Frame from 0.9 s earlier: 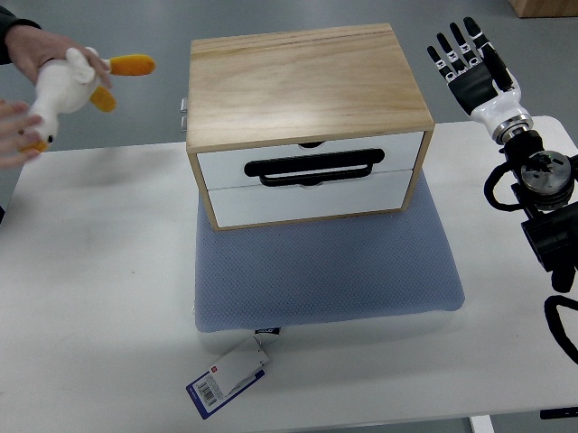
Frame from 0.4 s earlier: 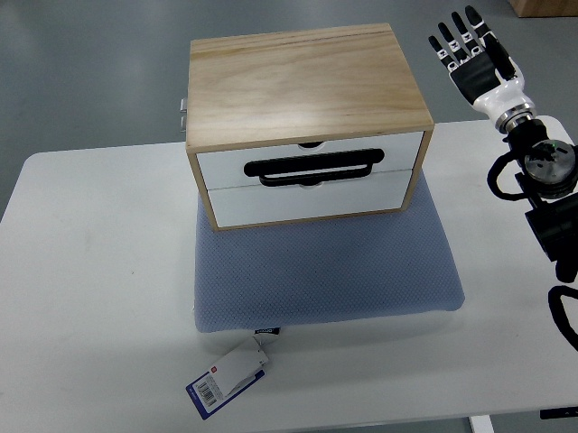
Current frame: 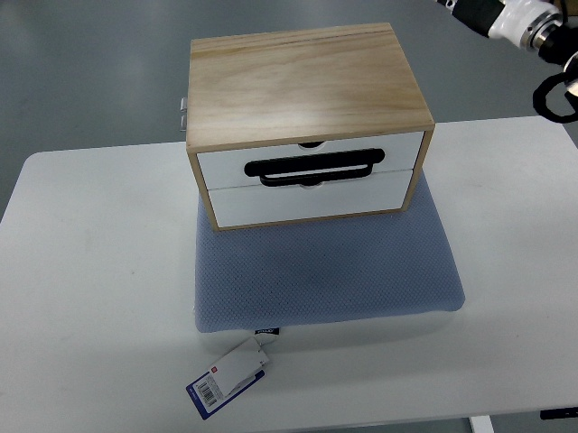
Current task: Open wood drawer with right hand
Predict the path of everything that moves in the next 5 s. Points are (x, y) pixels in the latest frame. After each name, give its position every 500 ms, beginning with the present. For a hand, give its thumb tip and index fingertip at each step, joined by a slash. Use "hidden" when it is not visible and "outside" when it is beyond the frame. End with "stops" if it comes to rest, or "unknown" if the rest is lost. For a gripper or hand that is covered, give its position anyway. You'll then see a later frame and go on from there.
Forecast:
white-fronted wooden drawer with black handle: (312, 161) (312, 161) (312, 161) (312, 161) (312, 161) (312, 161) (312, 163) (315, 173) (319, 185) (320, 193) (321, 194)
black and white robot hand: outside outside (243, 115)/(247, 52) (274, 200)/(271, 152) (294, 212)/(297, 167) (312, 217)/(312, 172) (328, 225)/(326, 181) (340, 246)/(332, 202) (353, 268)/(340, 225) (350, 282)/(334, 243) (344, 292)/(326, 250)

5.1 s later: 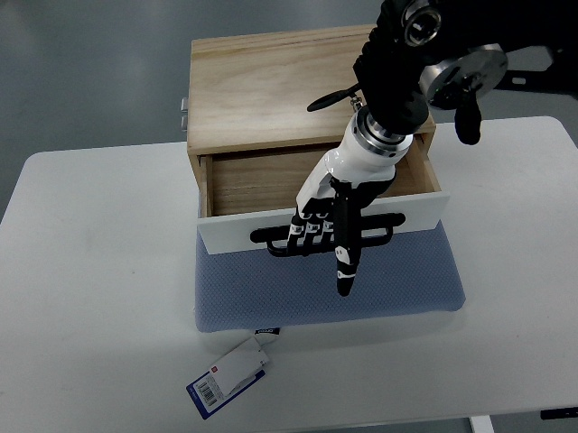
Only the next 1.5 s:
black and white robot hand: (343, 294)/(324, 252) (306, 196)/(305, 150) outside outside

